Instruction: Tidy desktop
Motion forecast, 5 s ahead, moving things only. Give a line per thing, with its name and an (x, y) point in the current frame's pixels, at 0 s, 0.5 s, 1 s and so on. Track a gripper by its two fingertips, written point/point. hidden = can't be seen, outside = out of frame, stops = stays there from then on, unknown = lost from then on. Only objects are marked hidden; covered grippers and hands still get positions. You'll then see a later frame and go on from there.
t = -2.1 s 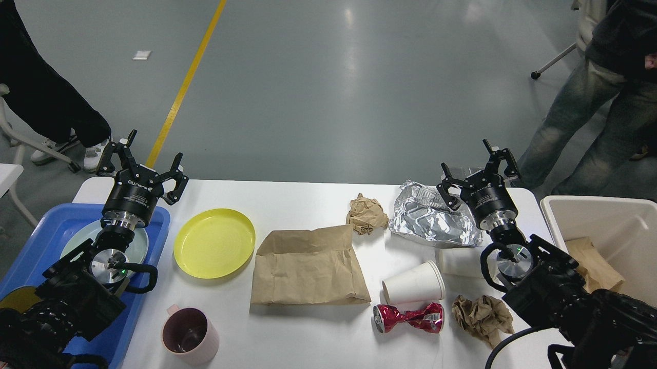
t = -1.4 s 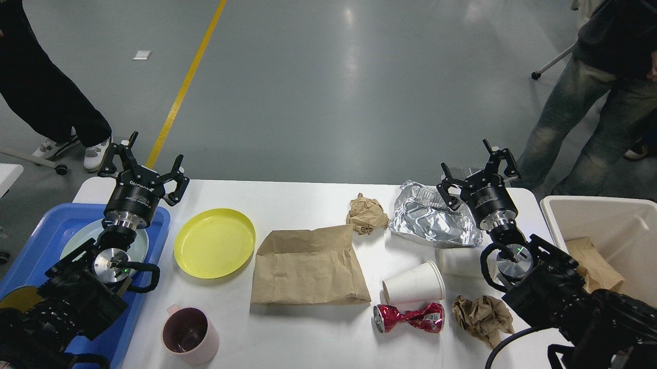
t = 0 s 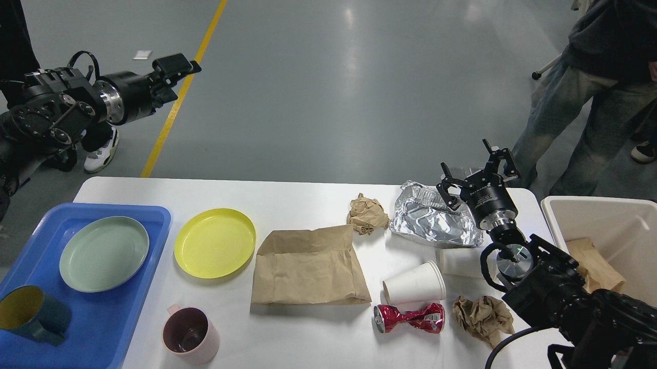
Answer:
robot's left gripper: (198, 69)/(175, 94) (188, 178)/(151, 188) (153, 172)/(110, 183) (170, 184)/(125, 193) (184, 190)/(140, 198) (186, 201)/(142, 208) (186, 213)/(142, 221) (182, 250)/(137, 262) (164, 306)/(117, 315) (166, 315)/(118, 324) (186, 331)/(139, 340)

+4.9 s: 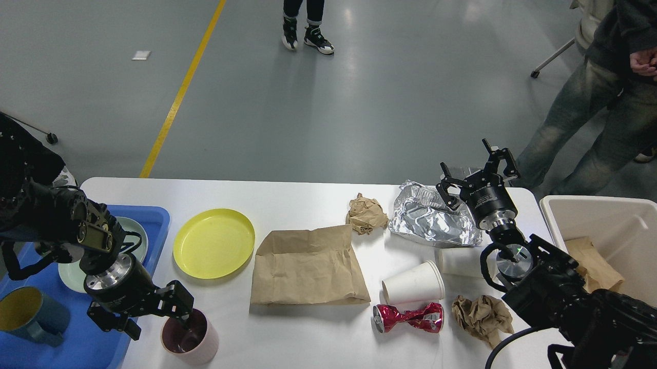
pink mug: (190, 335) (190, 335) (190, 335) (190, 335) (188, 338) (187, 338) (157, 318) (79, 290) (66, 303) (71, 320) (70, 339)
robot's left gripper: (186, 325)/(140, 334) (185, 334)/(140, 341) (181, 343)/(147, 347) (179, 348)/(159, 350) (175, 346)/(175, 346) (174, 347)/(174, 347) (146, 331)/(146, 331) (63, 300)/(63, 300) (46, 315)/(46, 315) (53, 331)/(53, 331) (58, 346)/(58, 347)

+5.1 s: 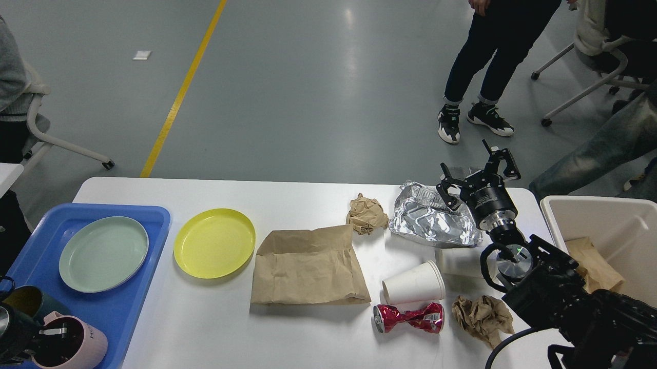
pink mug: (70, 343) (50, 335) (57, 332) (75, 329) stops
teal mug with yellow inside: (34, 315) (26, 309) (23, 306) (23, 306) (23, 306) (23, 306) (23, 306) (23, 306) hidden hidden hidden
robot's left gripper: (53, 355)/(52, 355) (33, 342)/(32, 342) (53, 338)/(49, 339) (77, 328)/(24, 343) (80, 302)/(25, 323) (140, 249)/(101, 279) (168, 232)/(136, 257) (200, 237)/(173, 264) (202, 255)/(174, 281) (196, 250)/(171, 273) (192, 253)/(177, 268)

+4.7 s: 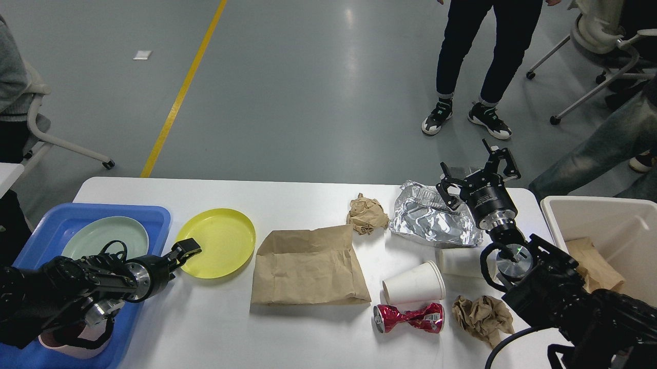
yellow plate: (215, 243) (215, 243) (213, 245) (211, 246) (188, 231) (125, 204) (67, 190) (74, 215) (95, 242) (97, 251) (101, 252)
robot's left gripper: (193, 250)/(175, 268) (192, 258)/(178, 271) (183, 267)/(179, 271) (180, 274)/(180, 274) (156, 245)/(156, 245) (77, 211)/(77, 211) outside (12, 218)/(12, 218) (45, 254)/(45, 254) (48, 250)/(35, 255) (51, 240)/(4, 257)

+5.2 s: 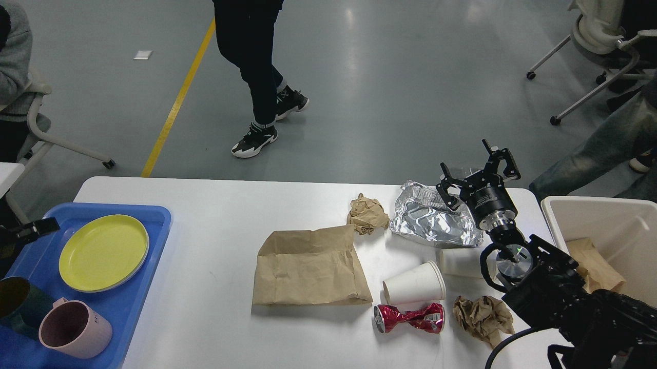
robot's left gripper: (48, 219)/(2, 237) (21, 98)/(14, 138) (59, 69)/(83, 110) (86, 47)/(117, 86) (97, 47)/(129, 85) (122, 81)/(151, 115) (130, 121)/(161, 148) (109, 108)/(145, 133) (112, 104)/(148, 129) (148, 126)/(180, 154) (137, 139)/(174, 162)

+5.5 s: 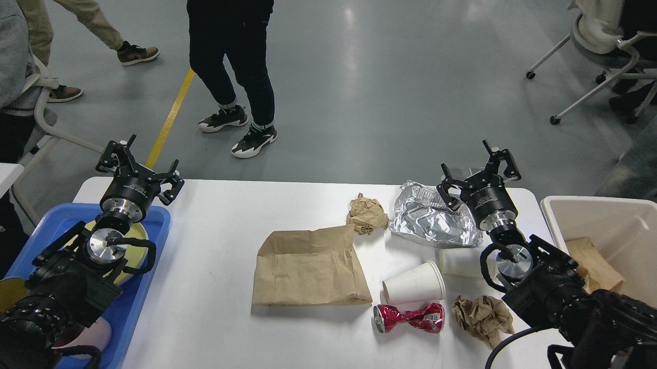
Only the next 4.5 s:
robot's right gripper: (479, 139)/(442, 161) (479, 139)/(442, 161) (478, 138)/(441, 160) (463, 63)/(446, 104) (357, 126)/(376, 162) (360, 143)/(396, 169) (360, 209)/(406, 223) (453, 281)/(512, 282) (469, 259)/(529, 276) (472, 254)/(530, 273)

